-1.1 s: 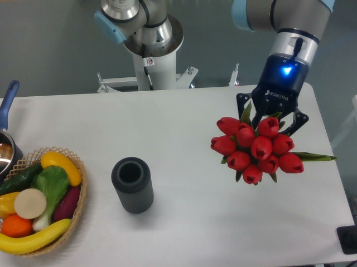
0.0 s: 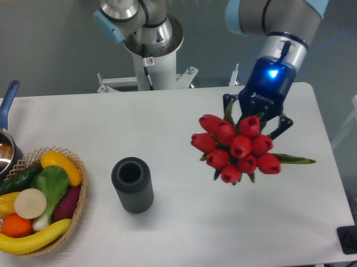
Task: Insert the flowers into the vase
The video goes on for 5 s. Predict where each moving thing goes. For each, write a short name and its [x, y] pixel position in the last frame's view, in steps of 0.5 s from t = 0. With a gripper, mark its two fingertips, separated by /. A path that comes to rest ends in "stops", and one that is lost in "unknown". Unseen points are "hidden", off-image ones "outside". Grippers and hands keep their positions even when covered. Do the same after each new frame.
red tulip bouquet: [238, 149] [191, 143] [152, 120] [125, 107] [104, 109] [103, 118] [111, 134] [120, 147] [127, 157] [129, 164] [128, 166]
gripper: [248, 157]/[232, 150] [198, 170]/[183, 161] [162, 145]/[151, 132] [119, 136]/[110, 123] [103, 138]/[95, 124] [103, 145]/[96, 131] [110, 158]/[103, 145] [119, 167]/[111, 154] [126, 174]/[119, 161] [129, 179]/[121, 167] [129, 181]/[121, 168]

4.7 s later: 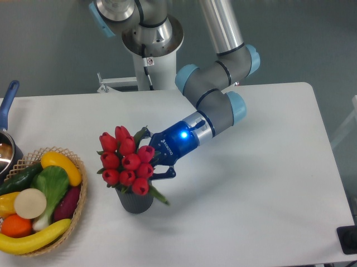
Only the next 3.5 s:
red tulip bouquet: [129, 165] [128, 166] [132, 167] [135, 168] [131, 169] [122, 171] stops
gripper: [129, 180]/[122, 168] [129, 181]/[121, 168] [139, 185]/[124, 162] [148, 185]/[127, 155] [156, 182]/[133, 155] [179, 179]/[153, 156] [234, 154]/[203, 140] [268, 111]/[235, 103]

